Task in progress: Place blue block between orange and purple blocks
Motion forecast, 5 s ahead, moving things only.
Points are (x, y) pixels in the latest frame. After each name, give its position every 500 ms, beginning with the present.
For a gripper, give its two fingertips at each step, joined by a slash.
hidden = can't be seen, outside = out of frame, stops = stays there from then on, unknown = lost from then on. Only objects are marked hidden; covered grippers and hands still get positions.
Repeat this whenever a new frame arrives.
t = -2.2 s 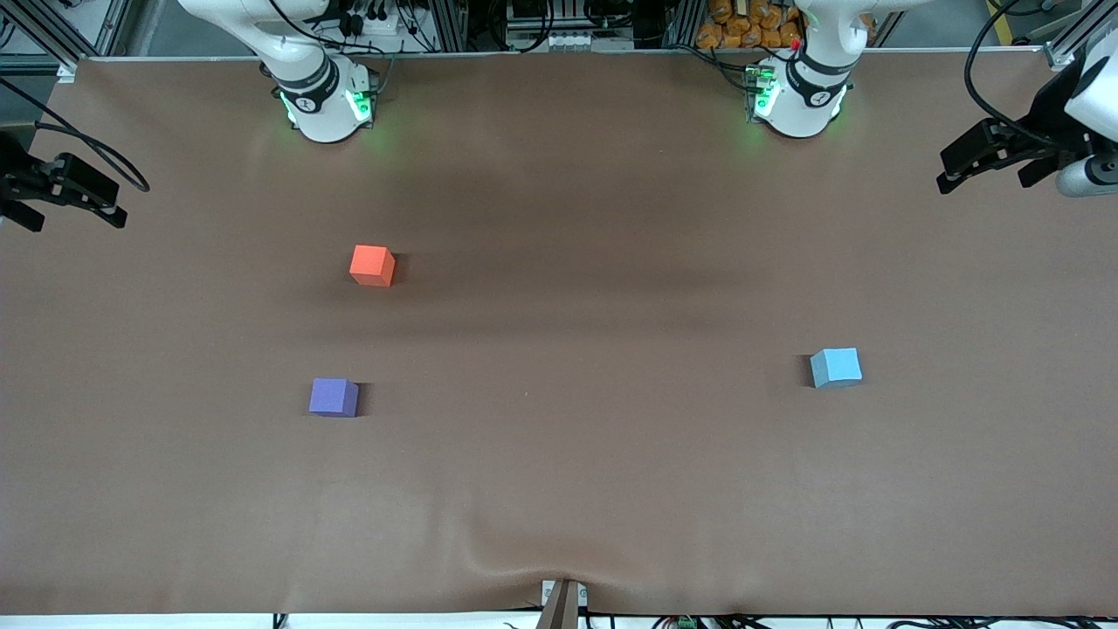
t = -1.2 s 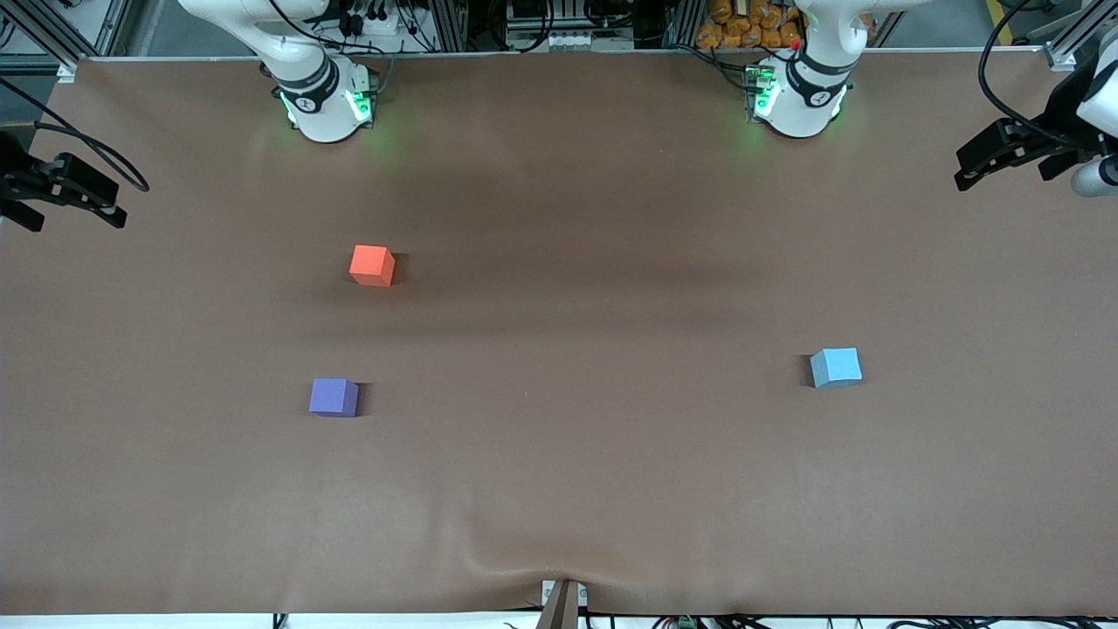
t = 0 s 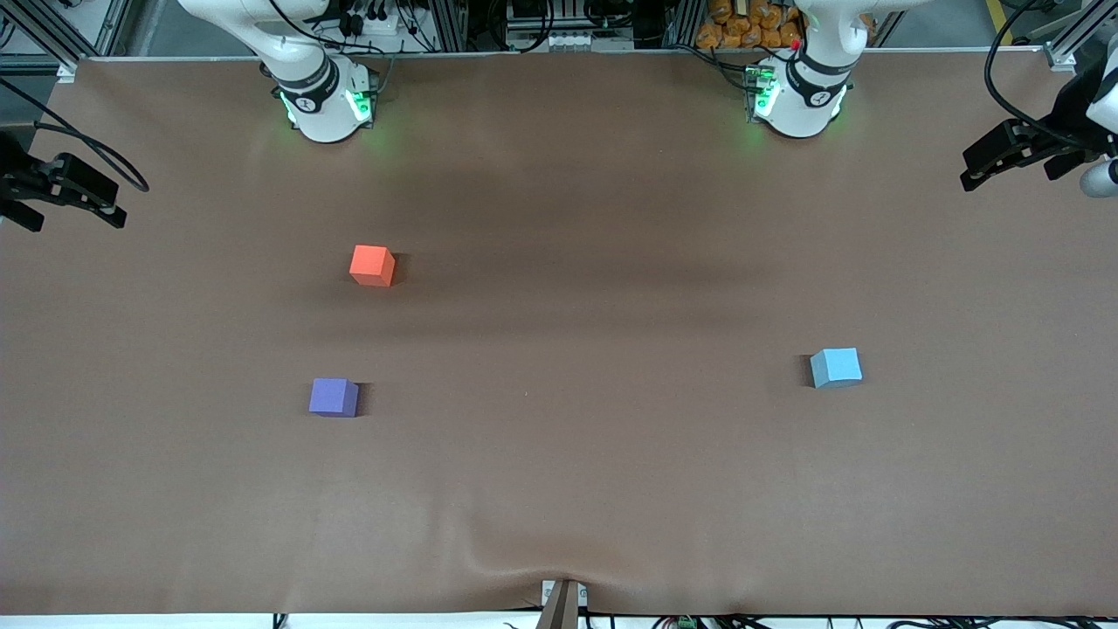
light blue block: (835, 367) (835, 367) (835, 367) (835, 367) (835, 367) (835, 367) (832, 368) (763, 366) (624, 329) (541, 311) (489, 309)
robot's left gripper: (967, 185)/(1044, 173) (967, 194)/(1042, 182) (895, 310)/(954, 301) (840, 367)/(886, 358) (824, 379)/(868, 372) (820, 374)/(863, 367) (820, 369)/(847, 364) (758, 364)/(783, 365) (610, 319)/(636, 330) (509, 291)/(532, 304) (479, 296)/(503, 308)

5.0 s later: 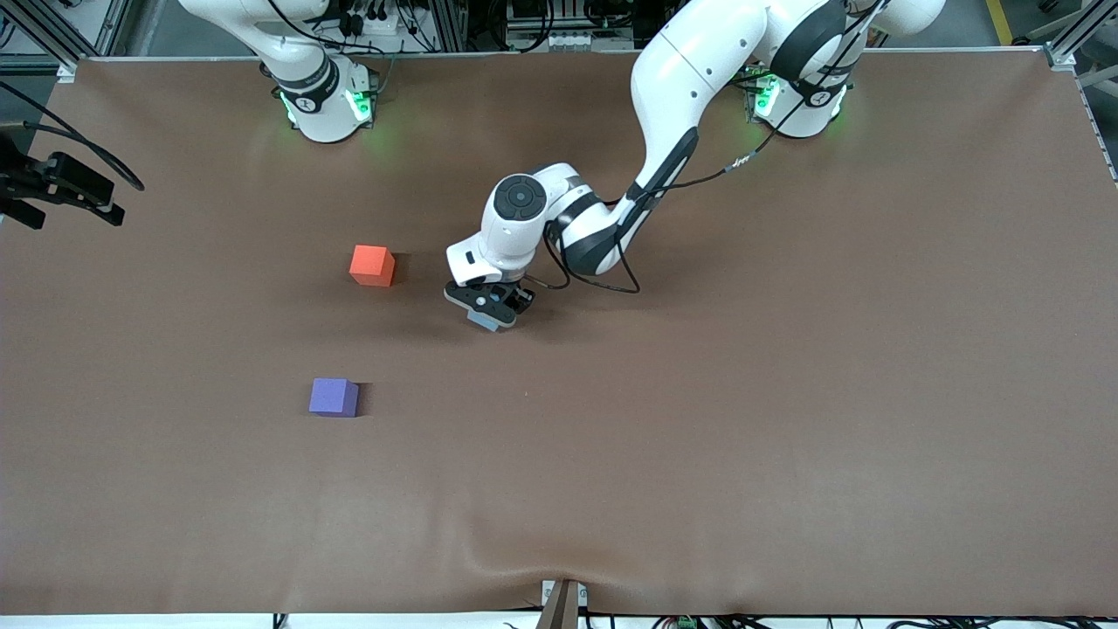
light blue block: (484, 309) (480, 308) (480, 308) (480, 308) (480, 308) (480, 308) (480, 308) (480, 308) (450, 312) (371, 314) (341, 317)
robot's left gripper: (477, 296)/(502, 308) (470, 293)/(513, 311) (578, 297)/(640, 306) (784, 274)/(860, 264) (921, 229)/(996, 214) (957, 203)/(1031, 191) (947, 197)/(1019, 189) stops
robot's right gripper: (45, 221)/(119, 219) (45, 221)/(119, 218) (73, 238)/(144, 234) (264, 258)/(325, 244) (417, 297)/(468, 282) (459, 310)/(504, 295) (457, 313)/(501, 297) (456, 315)/(498, 300) (463, 308)/(488, 300) (323, 317)/(349, 316) (322, 317)/(347, 318)

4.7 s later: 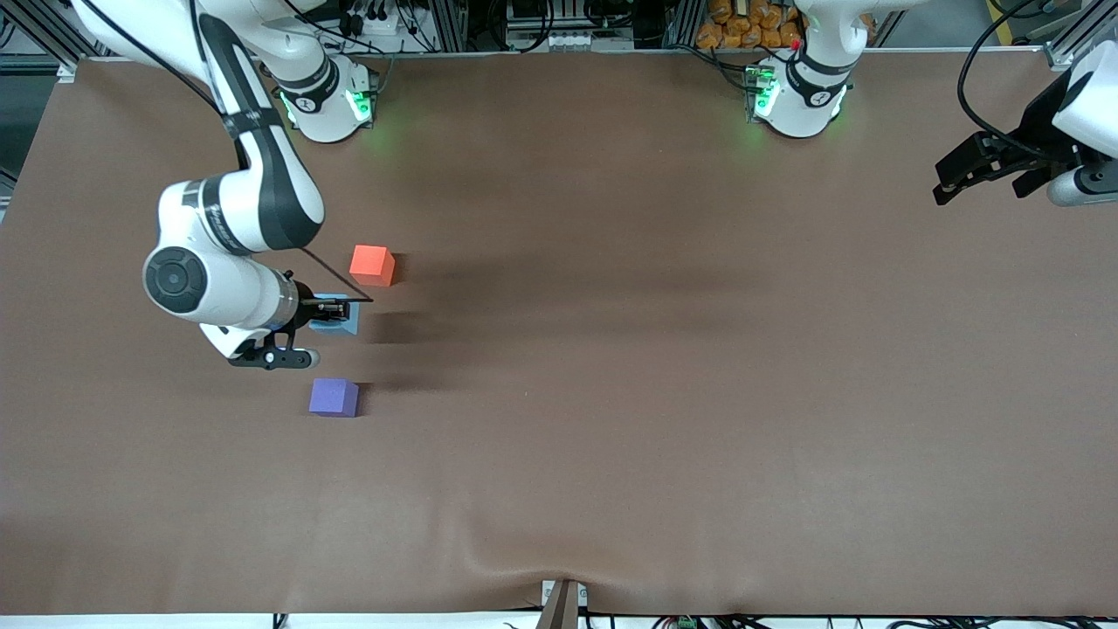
light blue block: (335, 313) (344, 319) (351, 327) stops
robot's right gripper: (316, 314)/(341, 315) (325, 319)/(349, 320) (333, 325)/(356, 326) (337, 328)/(360, 329) (334, 327)/(361, 329) (253, 335)/(304, 341) (128, 296)/(188, 299) (29, 233)/(109, 237) (48, 222)/(123, 223) (21, 223)/(98, 224) (22, 224)/(99, 224)

